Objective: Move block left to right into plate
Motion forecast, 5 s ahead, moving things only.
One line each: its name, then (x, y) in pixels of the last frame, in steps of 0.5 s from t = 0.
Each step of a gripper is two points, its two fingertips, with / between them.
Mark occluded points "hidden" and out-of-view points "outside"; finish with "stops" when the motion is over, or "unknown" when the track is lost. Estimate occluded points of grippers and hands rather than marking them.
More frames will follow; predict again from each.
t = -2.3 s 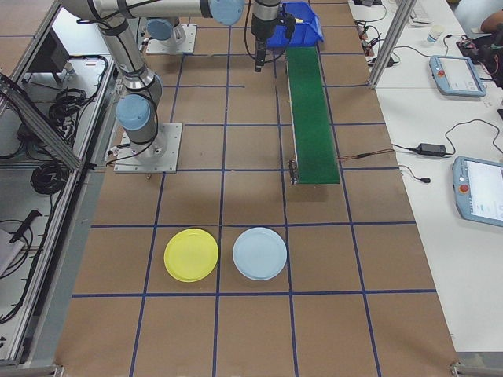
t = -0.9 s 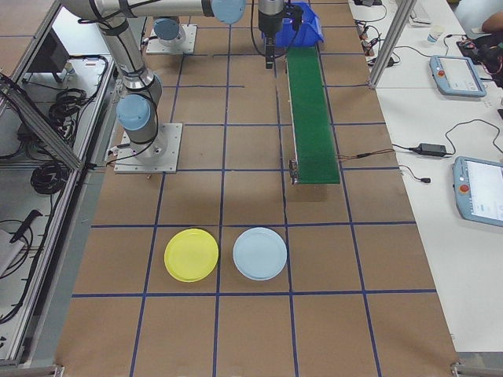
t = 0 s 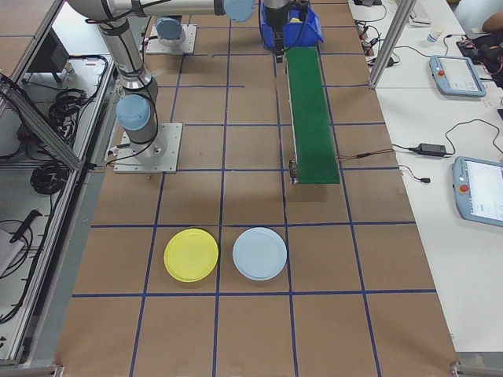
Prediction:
purple block: hidden hidden hidden hidden hidden (307, 35) (305, 42) (304, 49) (304, 54) (305, 58) (305, 62)
robot's left gripper: (287, 13)/(287, 22) (280, 25)/(281, 30) (282, 22)/(282, 24) (290, 2)/(290, 5) (303, 5)/(304, 9) (309, 27)/(310, 31) (307, 39)/(308, 44) (305, 40)/(305, 51) (306, 30)/(306, 41) (309, 10)/(309, 21) (307, 6)/(306, 17)

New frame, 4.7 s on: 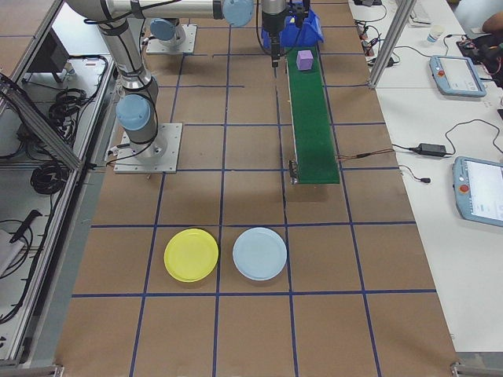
purple block: (305, 60) (305, 64) (306, 69) (307, 74) (307, 78) (308, 83) (309, 89) (310, 94) (310, 99) (311, 105) (312, 110)
yellow block: hidden hidden hidden hidden hidden (299, 8) (300, 15) (301, 28) (302, 38) (303, 48) hidden
robot's left gripper: (309, 6)/(309, 17) (304, 9)/(302, 20) (301, 17)/(299, 27) (299, 23)/(297, 30) (298, 26)/(297, 29) (302, 11)/(302, 14) (300, 6)/(301, 9) (302, 26)/(304, 30) (301, 40)/(302, 45) (301, 42)/(304, 52) (298, 28)/(301, 38)
robot's right gripper: (274, 51)/(276, 66) (274, 51)/(276, 67) (274, 52)/(276, 67) (276, 54)/(277, 70) (286, 75)/(281, 92) (287, 79)/(281, 97) (286, 74)/(280, 92) (286, 77)/(280, 95) (285, 81)/(279, 98) (286, 94)/(280, 111) (292, 111)/(286, 128)

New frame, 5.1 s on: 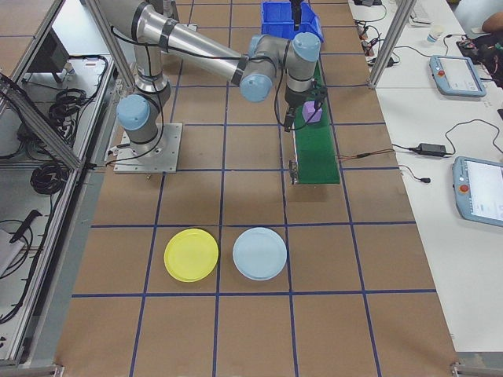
purple block: (312, 112) (313, 118) (314, 124) (314, 130) (315, 135) (316, 140) (302, 173) (286, 210) (270, 247) (265, 250) (261, 252)
yellow block: hidden hidden hidden (304, 67) (305, 72) (306, 77) (306, 82) (307, 88) (307, 93) (308, 98) (309, 104)
robot's left gripper: (296, 19)/(298, 30) outside outside outside outside stops
robot's right gripper: (294, 114)/(288, 131) (304, 122)/(304, 140) (321, 123)/(323, 142) (318, 118)/(321, 138) (313, 122)/(317, 141) (311, 136)/(313, 146) (313, 153)/(314, 161) (294, 204)/(296, 213) (263, 238)/(265, 257) (257, 240)/(259, 261) (258, 240)/(259, 262)

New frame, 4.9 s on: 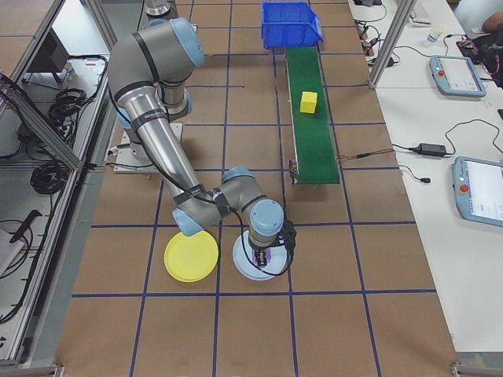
yellow block: (309, 102) (310, 108) hidden hidden (311, 126) (312, 131) (312, 135) (313, 139) (313, 142) (291, 170) (263, 200)
robot's right gripper: (257, 240)/(259, 262) (263, 234)/(264, 256) (291, 193)/(295, 213) (307, 153)/(310, 174) (313, 126)/(313, 145) (316, 121)/(315, 140) (319, 121)/(318, 141) (314, 130)/(314, 144) (314, 137)/(313, 147) (304, 153)/(304, 162) (261, 196)/(261, 208)

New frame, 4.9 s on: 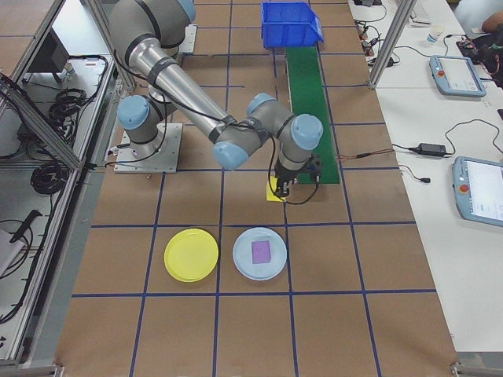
yellow block: (276, 189) (231, 226) (186, 262) stops
robot's right gripper: (276, 183)/(276, 194) (218, 225)/(219, 238) (188, 238)/(188, 266) (186, 243)/(185, 270) (214, 217)/(216, 245) (235, 152)/(240, 176) (256, 113)/(266, 135) (271, 69)/(279, 89) (266, 38)/(268, 56) (259, 34)/(259, 49) (262, 32)/(262, 47)

